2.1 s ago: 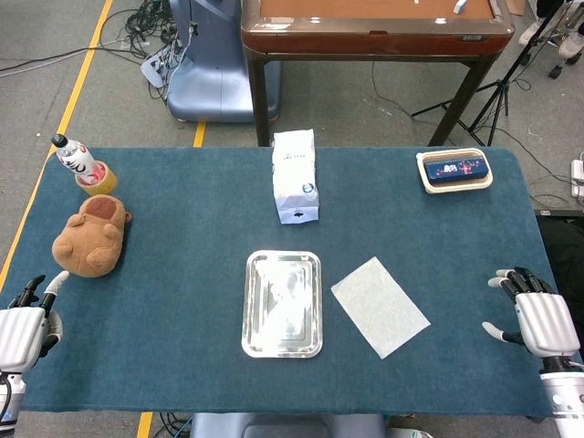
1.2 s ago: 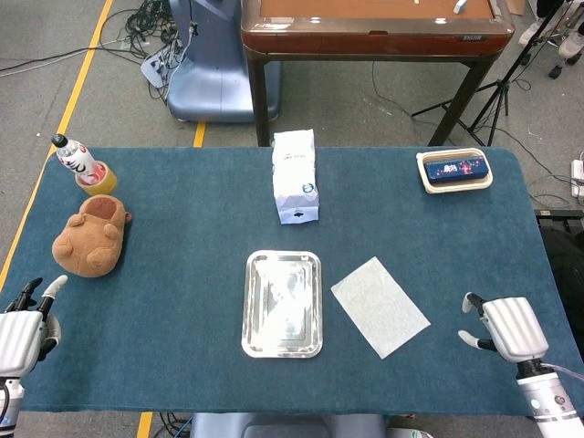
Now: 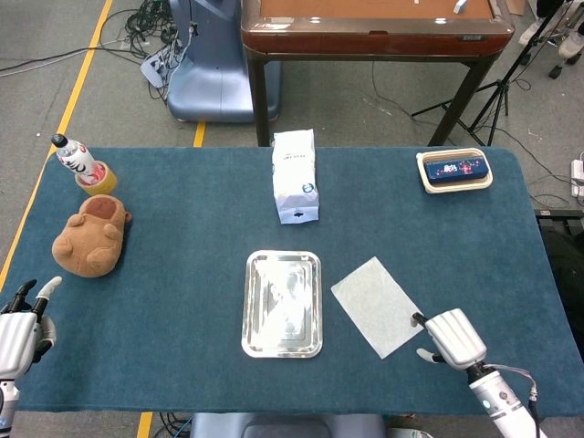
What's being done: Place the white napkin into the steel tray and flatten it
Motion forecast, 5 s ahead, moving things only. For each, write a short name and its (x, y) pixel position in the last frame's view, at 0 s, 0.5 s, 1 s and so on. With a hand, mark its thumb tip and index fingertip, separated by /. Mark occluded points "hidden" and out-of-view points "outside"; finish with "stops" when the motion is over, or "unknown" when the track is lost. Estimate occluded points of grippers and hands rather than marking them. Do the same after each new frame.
white napkin: (381, 308) (381, 308) (381, 308) (381, 308) (380, 306) (376, 301) (375, 299) (375, 299) (375, 297) (374, 291) (375, 286)
right robot hand: (418, 350)/(414, 325) (411, 352)/(405, 327) (408, 352)/(401, 326) (406, 349)/(399, 323) (403, 345)/(397, 319) (399, 335)/(395, 317) (397, 333)/(394, 318) (398, 332)/(397, 322) (399, 329)/(398, 323) (404, 315)/(404, 310) (414, 303)/(414, 297)

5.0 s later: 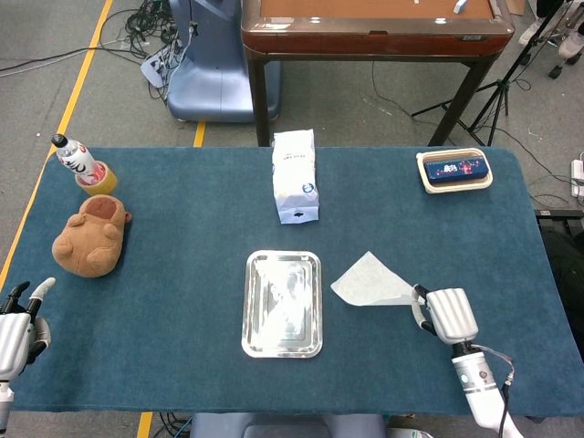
white napkin: (375, 286) (377, 280) (371, 273) (354, 263) (335, 268) (313, 280) (293, 291) (282, 299) (281, 301) (279, 300) (287, 309)
right robot hand: (414, 303)/(414, 297) (421, 292)/(422, 287) (407, 288)/(408, 281) (375, 284)/(375, 276) (352, 291)/(350, 282) (331, 300)/(328, 292) (314, 307)/(311, 299) (308, 310)/(306, 302) (306, 309)/(305, 299) (303, 309)/(299, 296) (297, 327)/(291, 286)

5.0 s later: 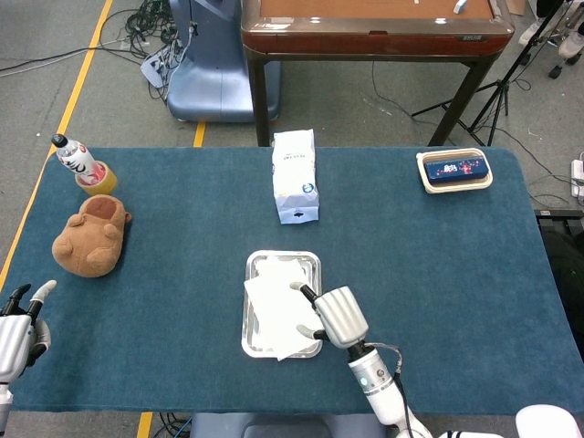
right robot hand: (297, 327)/(291, 286) (306, 332)/(294, 292) (327, 332)/(305, 308) (327, 339)/(306, 324) (315, 352)/(295, 337) (312, 357)/(292, 345) (308, 356)/(288, 343) (303, 354)/(283, 340) (298, 354)/(279, 339) (296, 353)/(278, 336) (293, 351)/(275, 331)

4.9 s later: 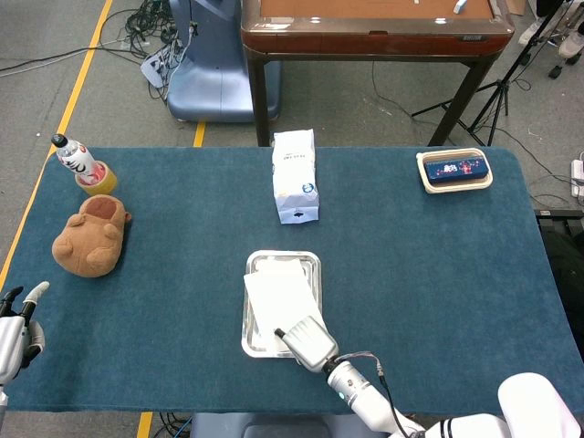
right robot hand: (294, 351)/(276, 332) (292, 348)/(274, 327) (306, 339)/(287, 316) (328, 341)/(310, 321) (330, 345)/(314, 327) (327, 346)/(311, 328) (324, 348)/(308, 330) (321, 351)/(305, 333) stops

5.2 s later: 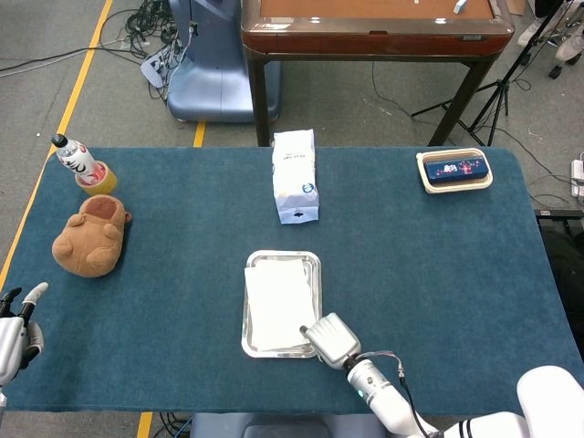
left robot hand: (33, 321)/(47, 284) (33, 321)/(47, 284) (33, 321)/(47, 284) (33, 321)/(47, 284) (32, 321)/(46, 284) (32, 321)/(46, 284) (33, 321)/(47, 284) (34, 321)/(48, 284) (35, 322)/(48, 285) (36, 322)/(49, 285) (49, 331)/(52, 284)
right robot hand: (317, 350)/(302, 331) (318, 349)/(304, 328) (312, 351)/(299, 332) (308, 353)/(295, 334) (305, 355)/(292, 337) (304, 354)/(290, 335) (305, 354)/(291, 334) (306, 353)/(292, 333) (312, 347)/(297, 327) (345, 326)/(331, 306) (405, 311)/(393, 295)

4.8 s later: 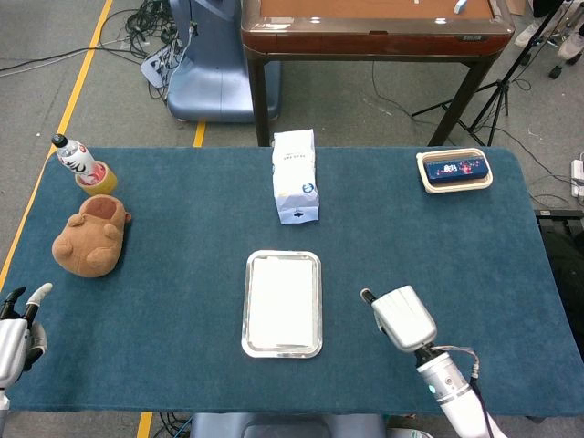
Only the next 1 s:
left robot hand: (37, 323)/(51, 285) (66, 342)/(54, 284) (68, 344)/(58, 285)
right robot hand: (377, 313)/(363, 295) (447, 308)/(439, 296) (496, 309)/(492, 293)

